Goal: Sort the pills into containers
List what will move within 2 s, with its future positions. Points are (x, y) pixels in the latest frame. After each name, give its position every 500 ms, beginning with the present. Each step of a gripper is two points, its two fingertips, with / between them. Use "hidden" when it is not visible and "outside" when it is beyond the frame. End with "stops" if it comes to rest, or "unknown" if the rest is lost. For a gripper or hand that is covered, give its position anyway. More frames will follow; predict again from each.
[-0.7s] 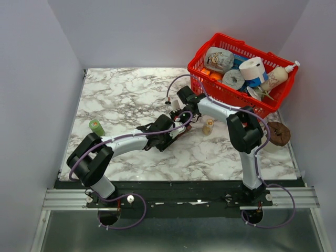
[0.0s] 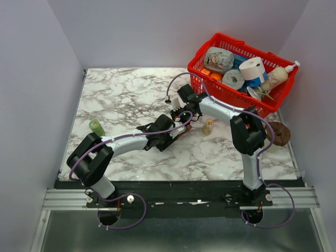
robot's left gripper: (162, 141)/(167, 147) (162, 141)/(166, 147) (160, 135)/(169, 145) (139, 103)/(156, 113) (127, 98)/(146, 105)
robot's right gripper: (174, 133)/(174, 133) (174, 136)/(174, 136) (179, 121)/(179, 121) (193, 104)/(199, 95) (211, 83)/(228, 70)

